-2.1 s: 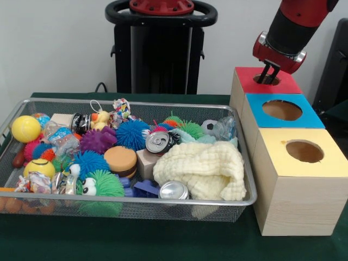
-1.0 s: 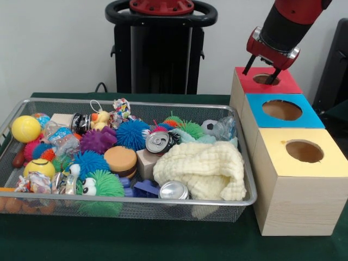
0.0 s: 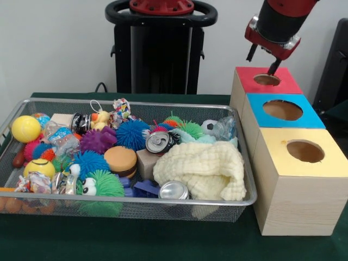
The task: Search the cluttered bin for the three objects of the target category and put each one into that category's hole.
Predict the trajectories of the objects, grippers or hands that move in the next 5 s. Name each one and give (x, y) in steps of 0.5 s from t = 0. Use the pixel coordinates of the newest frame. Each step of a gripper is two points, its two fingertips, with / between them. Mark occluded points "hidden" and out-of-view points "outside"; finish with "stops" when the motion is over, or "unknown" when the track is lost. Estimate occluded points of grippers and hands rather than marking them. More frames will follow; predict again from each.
gripper: (263, 73)/(247, 64) (268, 51)/(252, 41) (255, 73)/(238, 63) (224, 133)/(206, 125) (199, 137)/(181, 129) (167, 131)/(148, 122) (141, 136)/(123, 127) (142, 142)/(124, 134) (146, 143)/(127, 136) (131, 117)/(113, 110) (125, 84)/(108, 77)

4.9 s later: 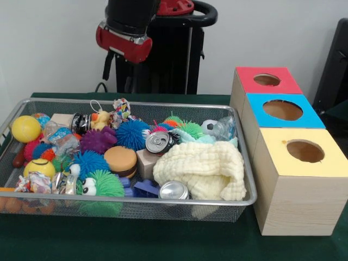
gripper: (122, 89)/(105, 81) (147, 79)/(129, 73) (170, 77)/(153, 73) (155, 66)/(139, 62) (142, 61)/(126, 56) (144, 63)/(129, 58) (151, 65)/(134, 60) (144, 68)/(126, 63) (129, 69)/(111, 65) (124, 74)/(106, 71) (130, 81)/(111, 79)

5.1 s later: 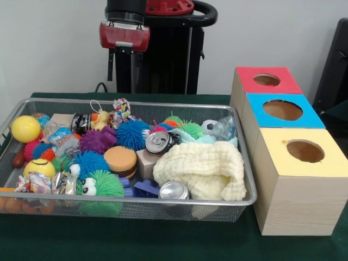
gripper: (131, 82)/(112, 80) (124, 83)/(106, 81) (110, 82)/(90, 81) (106, 87)/(86, 86) (112, 92)/(92, 91) (118, 106)/(98, 105) (106, 113)/(86, 113) (81, 118)/(60, 118) (103, 118)/(83, 118) (141, 112)/(122, 112) (137, 107)/(118, 106)

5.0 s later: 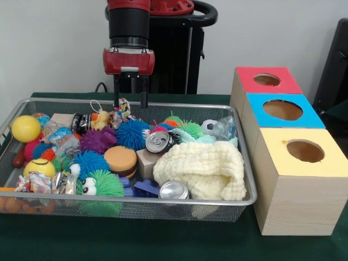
gripper: (139, 107)/(120, 107) (123, 103)/(104, 102) (115, 99)/(96, 97) (113, 99)/(94, 98) (113, 99)/(95, 98) (113, 100)/(95, 98) (111, 100)/(93, 98) (109, 101)/(91, 99) (112, 104)/(94, 103) (115, 110)/(98, 109) (115, 109)/(98, 108)

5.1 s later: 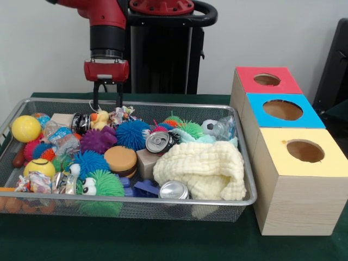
gripper: (114, 108)/(98, 108) (111, 107)/(94, 106) (102, 108)/(85, 107) (99, 110)/(82, 109) (101, 114)/(84, 112) (101, 115)/(83, 113) (105, 113)/(87, 111) (107, 113)/(89, 110) (108, 114)/(90, 112) (103, 115)/(103, 115) (101, 111)/(101, 111)

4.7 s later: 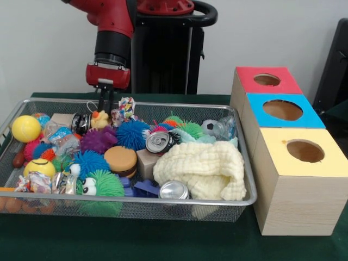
gripper: (102, 113)/(102, 113) (101, 110)/(101, 110) (108, 110)/(108, 110) (107, 104)/(107, 104) (105, 101)/(105, 101) (113, 103)/(95, 99) (110, 102)/(92, 98) (105, 105)/(87, 101) (105, 108)/(88, 105) (103, 110)/(85, 106) (103, 112)/(85, 108)

